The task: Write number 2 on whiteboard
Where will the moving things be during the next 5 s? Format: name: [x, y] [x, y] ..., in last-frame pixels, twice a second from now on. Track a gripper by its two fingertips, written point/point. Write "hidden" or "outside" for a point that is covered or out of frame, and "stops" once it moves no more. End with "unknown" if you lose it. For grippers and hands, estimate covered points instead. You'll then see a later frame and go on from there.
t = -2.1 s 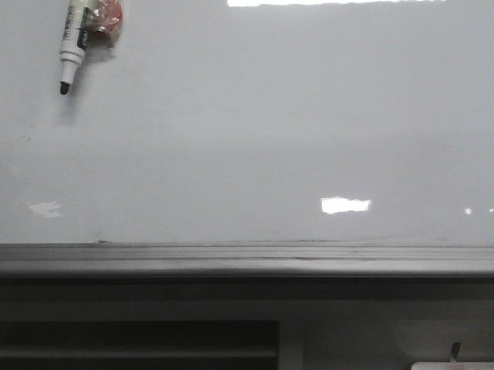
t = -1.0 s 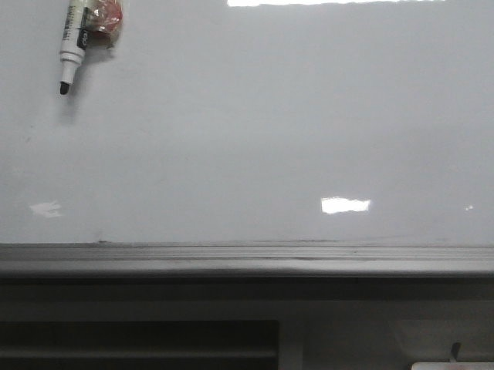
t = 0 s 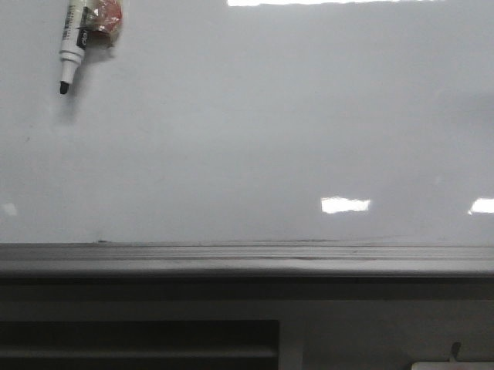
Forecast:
black whiteboard marker with taped red magnet: [83, 29] [83, 29] [83, 29] [87, 34] [113, 53] [174, 62] [218, 41] [248, 16] [262, 13] [267, 7] [270, 3]
left gripper: outside outside [99, 5]/[52, 17] [105, 17]/[86, 23] [127, 49]/[108, 46] [183, 69]/[164, 59] [235, 40]/[214, 31] [270, 9]/[249, 2] [283, 9]/[261, 2] outside outside

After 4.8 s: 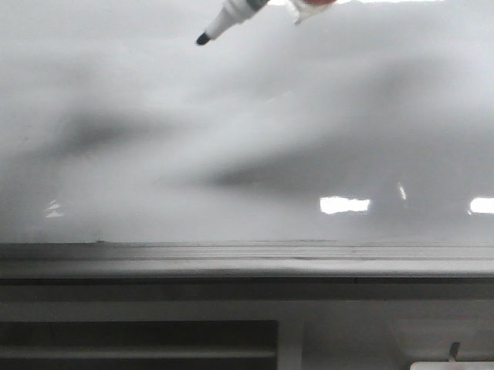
black whiteboard marker with taped red magnet: [270, 3] hidden hidden hidden [274, 13] [355, 79] [365, 81] [411, 26] hidden [184, 6] [167, 15]
right gripper: outside outside outside outside outside [375, 54]/[386, 62] [385, 59]/[396, 66] outside outside outside outside

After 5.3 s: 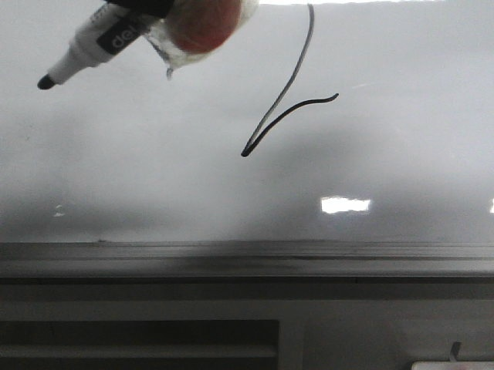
black whiteboard marker with taped red magnet: [157, 20] [150, 18] [150, 15] hidden [69, 11] [73, 13] [77, 16] stops
left gripper: [168, 8]/[135, 2] [181, 27]/[151, 15] [181, 25]/[151, 13] outside [99, 1]/[77, 2] outside outside outside outside outside outside

